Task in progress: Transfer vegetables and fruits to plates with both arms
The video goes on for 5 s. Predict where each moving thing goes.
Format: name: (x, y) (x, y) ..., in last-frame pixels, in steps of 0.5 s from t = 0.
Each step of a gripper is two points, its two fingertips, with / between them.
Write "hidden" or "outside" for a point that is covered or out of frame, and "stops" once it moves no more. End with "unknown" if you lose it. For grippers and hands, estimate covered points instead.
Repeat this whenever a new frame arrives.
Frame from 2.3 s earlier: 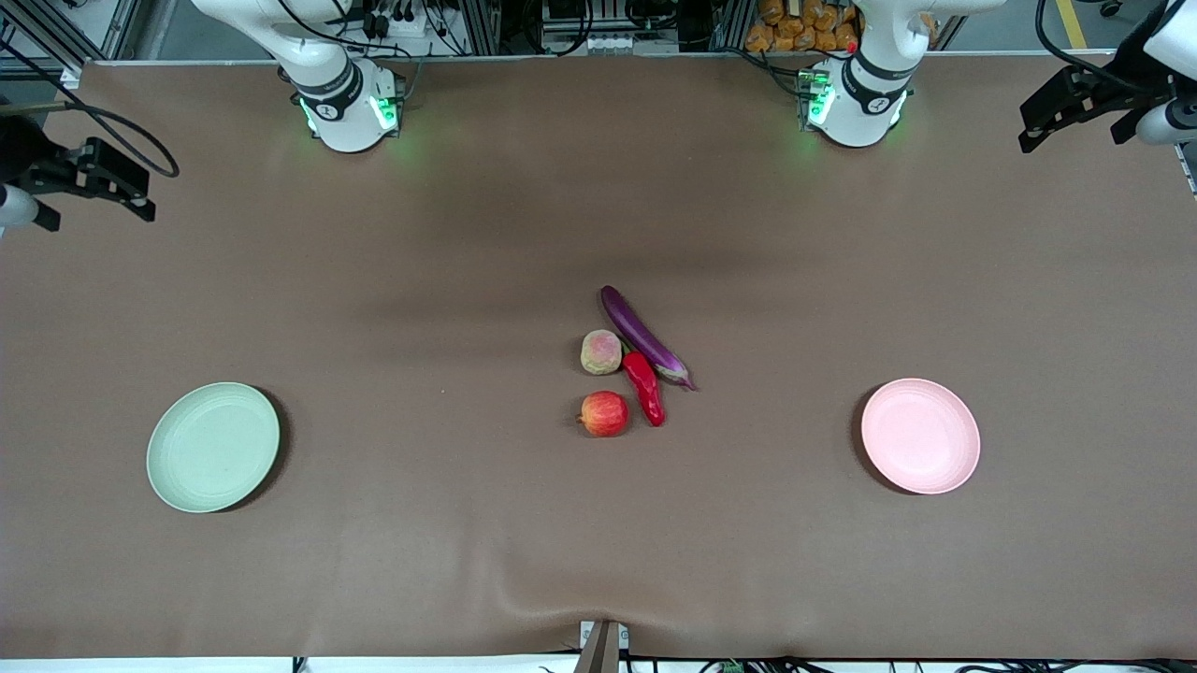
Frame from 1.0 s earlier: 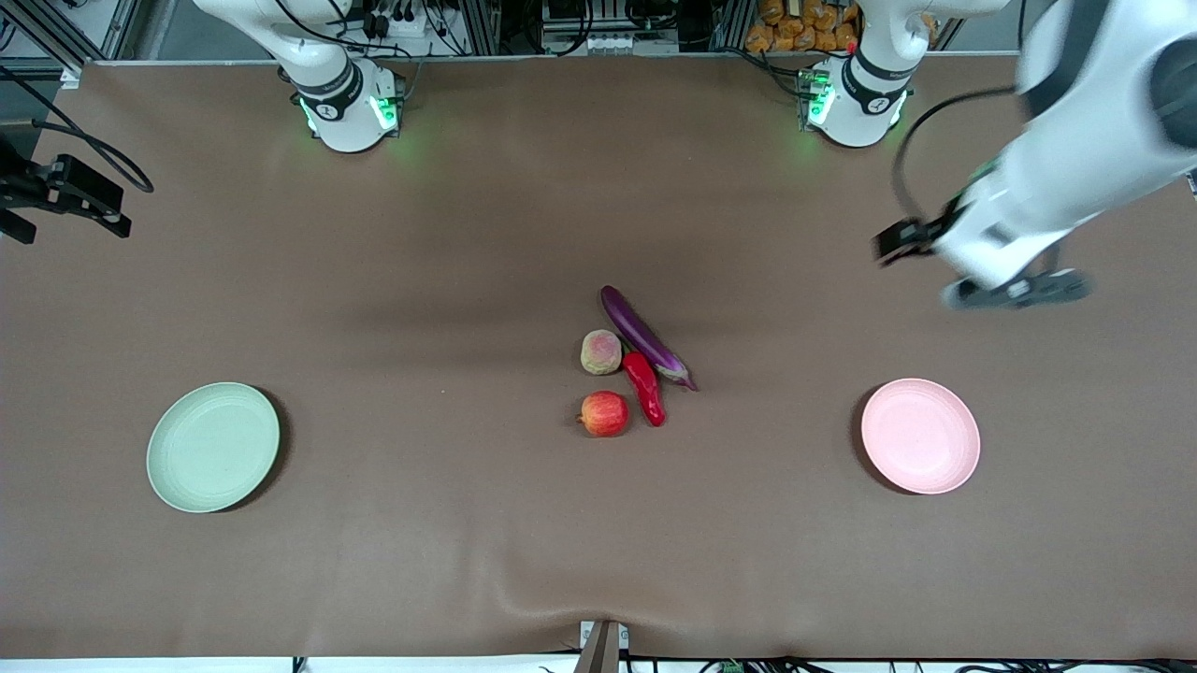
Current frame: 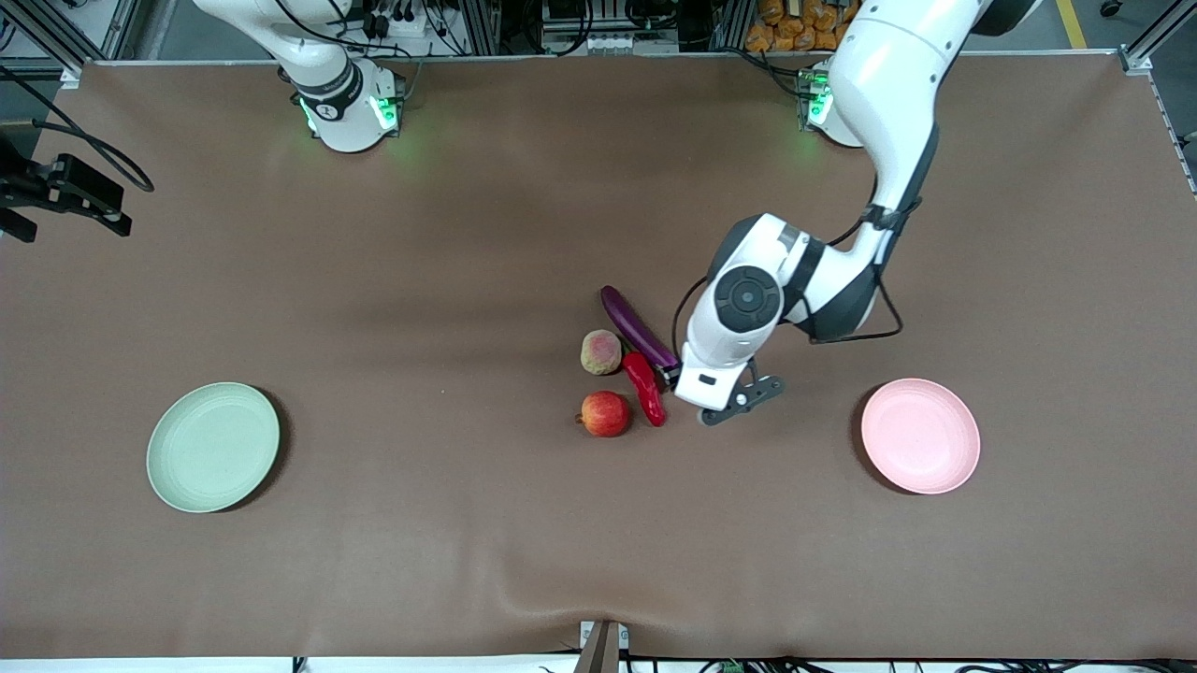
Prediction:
red chili pepper: (643, 385) (643, 385) (643, 385) (643, 385) (643, 387) (664, 392) (799, 393) (890, 402) (927, 417) (940, 423) (943, 424)
robot's left gripper: (671, 385)/(716, 364) (654, 406)/(687, 390) (644, 410)/(675, 396) (638, 404)/(668, 390) (637, 395)/(654, 387) (653, 407)/(667, 400) (806, 404)/(821, 396) (895, 412)/(910, 405) (927, 433)/(941, 427) (942, 433)/(965, 427) (919, 431)/(968, 417)
robot's right gripper: (38, 235)/(126, 229) (39, 234)/(127, 227) (41, 233)/(128, 226) (42, 232)/(129, 226) (42, 232)/(129, 226) (43, 231)/(130, 225) (60, 246)/(144, 239) (142, 315)/(213, 305) (283, 365)/(338, 365) (392, 367)/(438, 393) (483, 359)/(525, 388)

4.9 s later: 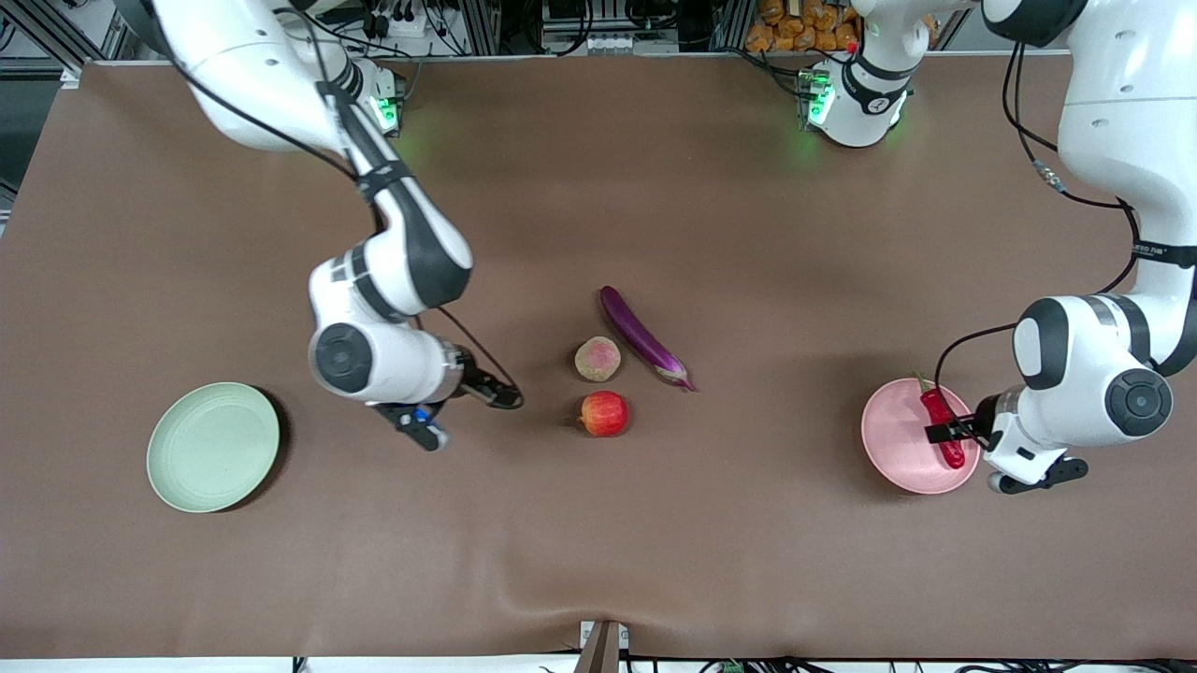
purple eggplant: (643, 336) (643, 336) (643, 336) (643, 336) (643, 336) (643, 336) (673, 343) (733, 356) (805, 374) (871, 391) (887, 396)
pink-green peach: (597, 357) (597, 357) (589, 361) (581, 365) (510, 366) (355, 379) (255, 400) (241, 412) (233, 419) stops
robot's left gripper: (932, 434)/(980, 421) (819, 412)/(865, 388) (715, 397)/(755, 366) (674, 384)/(710, 353) (642, 363)/(679, 333) (620, 356)/(655, 327) (620, 348)/(638, 333) (664, 365)/(680, 352) (807, 392)/(824, 380) (863, 406)/(880, 396) (869, 403)/(885, 395)
robot's right gripper: (467, 360)/(509, 390) (537, 355)/(577, 383) (565, 346)/(604, 375) (582, 350)/(610, 371) (506, 353)/(537, 375) (337, 381)/(371, 396) (188, 411)/(227, 409) (193, 422)/(230, 418) (194, 415)/(242, 410) (256, 392)/(302, 397) (406, 371)/(448, 399)

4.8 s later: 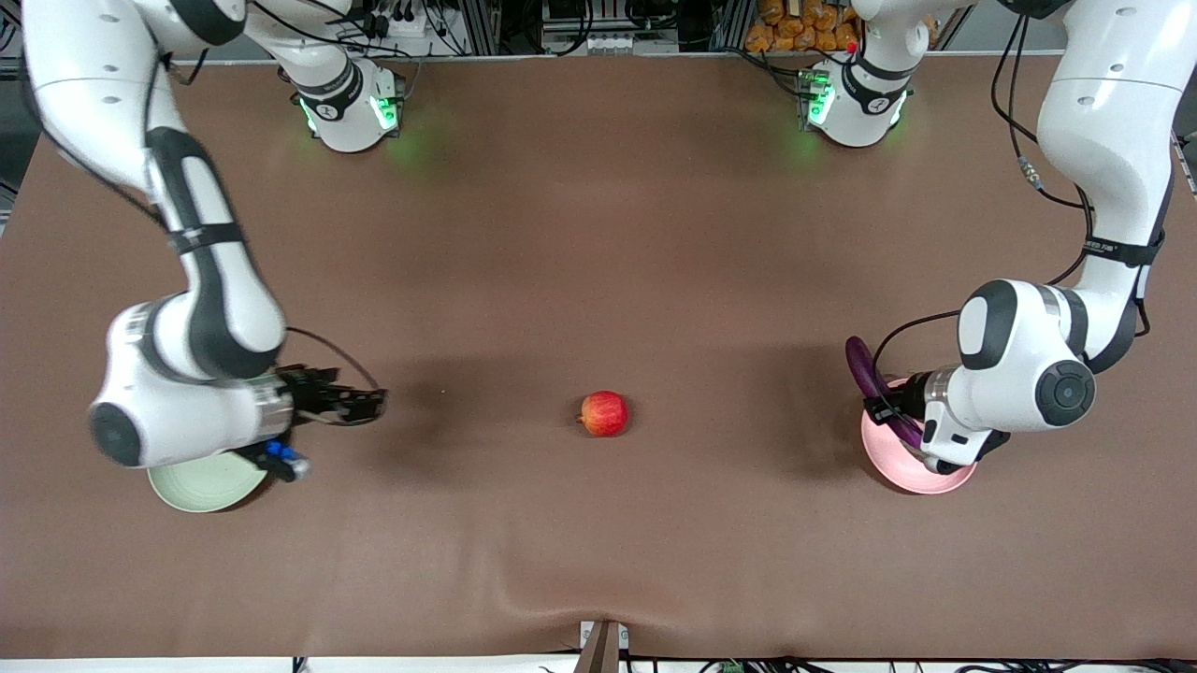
purple eggplant: (883, 394) (893, 399) (898, 405) (898, 411) (898, 417) stops
red pomegranate: (602, 413) (602, 413) (602, 413) (590, 412) (562, 409) (533, 406) (371, 400) (243, 419) (210, 436) (197, 451) (200, 459)
robot's left gripper: (868, 405)/(885, 395) (878, 404)/(894, 396) (883, 411)/(898, 403) (884, 419)/(901, 410) (903, 423)/(941, 402) (962, 381)/(1010, 361) (1024, 299)/(1094, 284) (1012, 251)/(1090, 238) (1002, 230)/(1081, 217) (998, 217)/(1077, 205) (1001, 218)/(1080, 205)
robot's right gripper: (341, 374)/(386, 394) (498, 374)/(530, 413) (569, 380)/(590, 422) (585, 388)/(602, 431) (595, 397)/(608, 432) (542, 393)/(560, 429) (355, 388)/(389, 412) (218, 417)/(260, 421) (157, 459)/(202, 453) (162, 459)/(204, 454) (165, 450)/(215, 445)

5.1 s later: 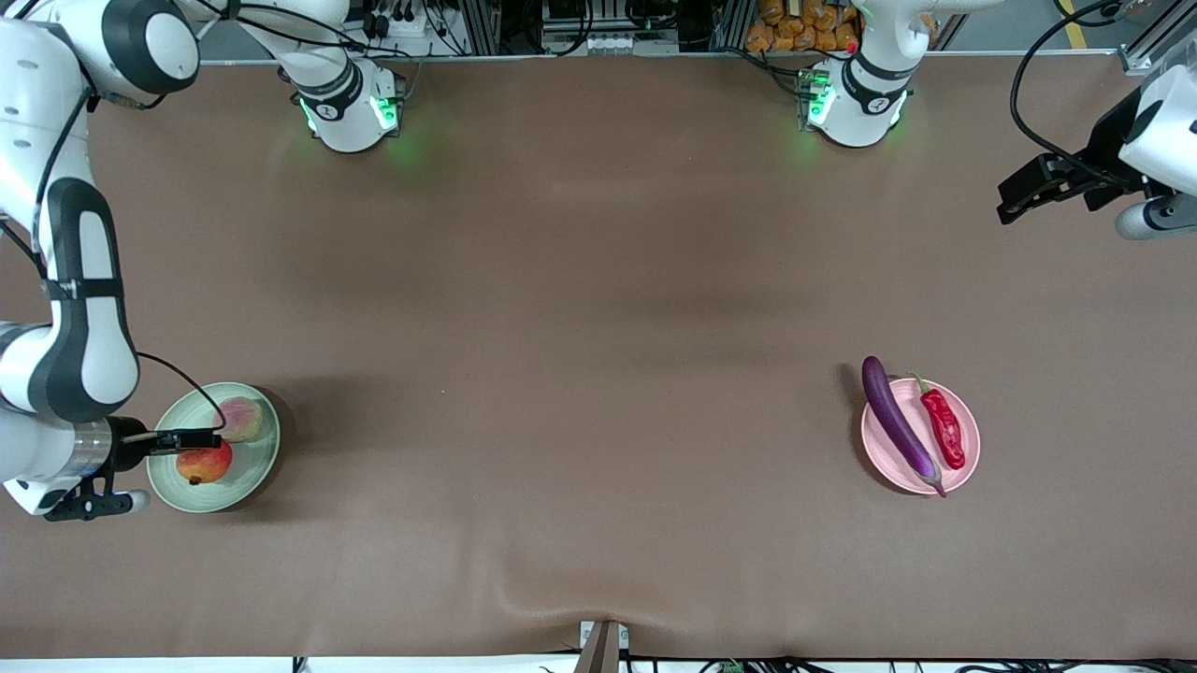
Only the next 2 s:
robot's right gripper: (165, 448)/(215, 442) (138, 421)/(201, 408) (156, 335)/(228, 329) (126, 239)/(206, 234) (90, 224)/(173, 215)

